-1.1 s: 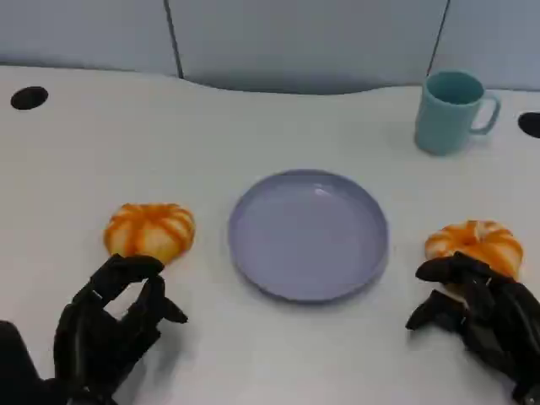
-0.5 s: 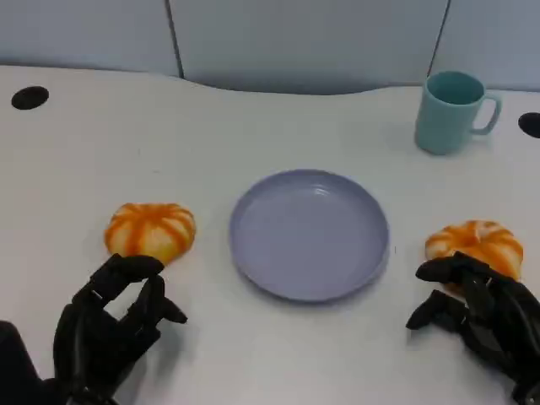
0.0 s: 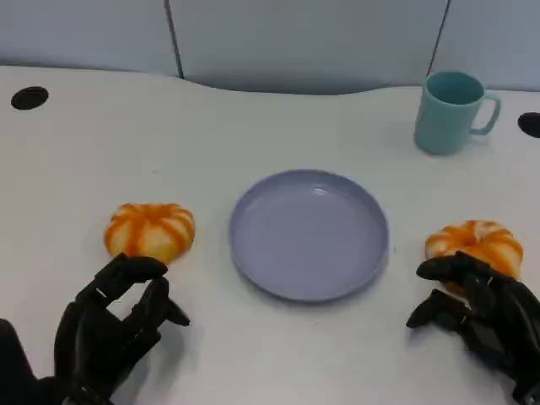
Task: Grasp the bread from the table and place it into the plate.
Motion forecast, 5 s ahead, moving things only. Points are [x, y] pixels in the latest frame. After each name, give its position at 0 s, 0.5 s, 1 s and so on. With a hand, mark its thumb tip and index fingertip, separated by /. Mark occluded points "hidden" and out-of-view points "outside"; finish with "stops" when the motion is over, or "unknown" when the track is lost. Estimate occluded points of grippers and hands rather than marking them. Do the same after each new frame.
orange striped round bread: [149, 235] [149, 235] [149, 235] [149, 235] [149, 235] [149, 235] [150, 234] [154, 235] [161, 233] [196, 205] [230, 177]
left robot hand: [188, 322]/[165, 269] [180, 305]/[164, 258] [187, 265]/[199, 221] [181, 257]/[197, 213] [171, 257]/[186, 212] [162, 257]/[174, 211] [158, 260]/[171, 213] [158, 264]/[174, 216] [171, 262]/[179, 217] [201, 237]/[212, 190] [231, 212]/[244, 164]
right robot hand: [408, 325]/[418, 272] [403, 321]/[413, 270] [402, 320]/[409, 265] [404, 323]/[410, 267] [407, 328]/[412, 270] [410, 332]/[415, 274] [414, 339]/[420, 279] [421, 346]/[427, 286] [422, 348]/[428, 287] [417, 344]/[423, 284] [413, 340]/[419, 281]

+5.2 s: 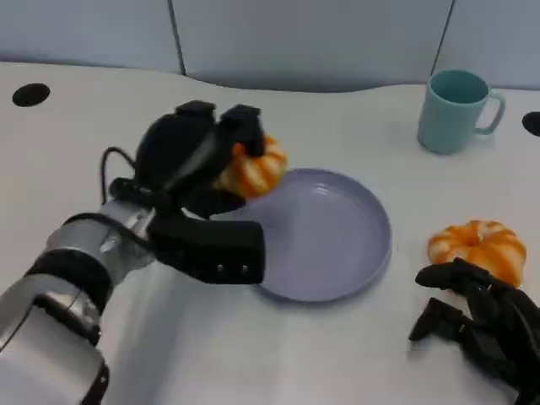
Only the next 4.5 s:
orange striped round bread: [244, 166] [281, 190] [310, 212] [305, 229] [299, 244] stops
left robot hand: [243, 202]/[257, 154] [276, 223]/[295, 178] [301, 243]/[326, 200] [295, 245]/[333, 187] [287, 239]/[331, 164] [269, 238]/[281, 171] [250, 237]/[231, 177] [228, 270]/[197, 215] [205, 313]/[173, 259] [196, 322]/[167, 267]

